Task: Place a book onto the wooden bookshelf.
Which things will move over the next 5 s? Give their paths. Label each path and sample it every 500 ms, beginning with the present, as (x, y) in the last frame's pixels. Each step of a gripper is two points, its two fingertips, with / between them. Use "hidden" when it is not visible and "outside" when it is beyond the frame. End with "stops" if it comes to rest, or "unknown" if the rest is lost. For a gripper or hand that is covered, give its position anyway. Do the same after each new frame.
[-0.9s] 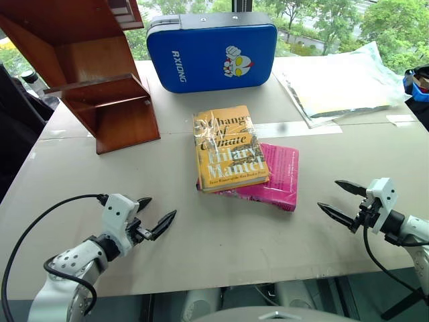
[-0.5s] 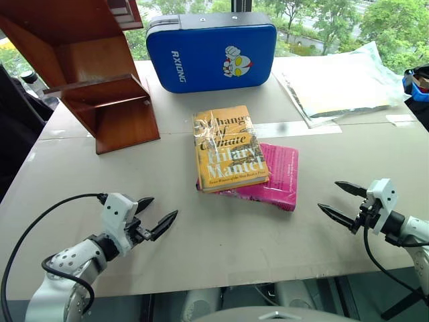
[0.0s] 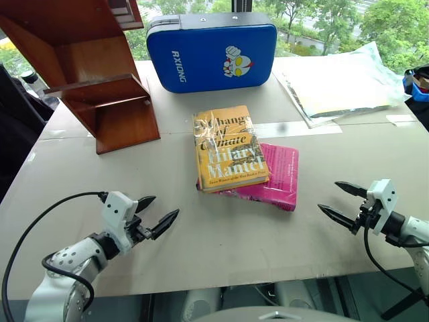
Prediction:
yellow book: (229, 148) (231, 148) (231, 148) (233, 148) (236, 146) (231, 145) (226, 145) (224, 145) (225, 145) (226, 92) (183, 34)
pink book: (249, 172) (251, 172) (252, 172) (255, 172) (260, 171) (259, 175) (258, 179) (257, 181) stops
left gripper: (180, 209)/(156, 196) (184, 164)/(168, 164) (214, 152)/(203, 164) (216, 145)/(212, 161) (215, 150)/(213, 157) (212, 152)/(211, 159) (209, 154)/(209, 160) (209, 152)/(209, 164) (208, 152)/(209, 160) (209, 105)/(208, 111) (170, 24)/(163, 25)
right gripper: (317, 205)/(334, 182) (312, 198)/(326, 169) (310, 200)/(323, 162) (308, 199)/(323, 162) (311, 192)/(327, 156) (311, 192)/(327, 156) (310, 191)/(327, 156) (310, 190)/(326, 155) (310, 189)/(327, 154) (311, 182)/(328, 147) (318, 137)/(331, 105)

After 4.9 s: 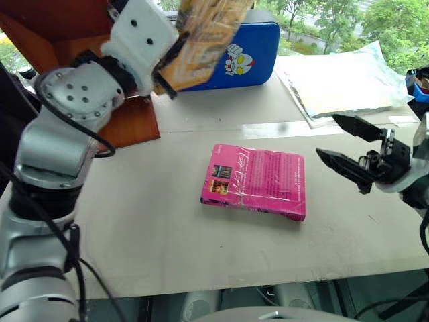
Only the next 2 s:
yellow book: (201, 30) (113, 51) (99, 61) (95, 65) (95, 68)
left gripper: (184, 17)/(178, 20) (111, 54)/(104, 44) (102, 64)/(96, 54) (101, 73)/(88, 50) (143, 107)/(112, 85)
right gripper: (316, 148)/(332, 115) (327, 93)/(329, 68) (312, 101)/(324, 78) (305, 106)/(322, 84) (312, 129)/(330, 108)

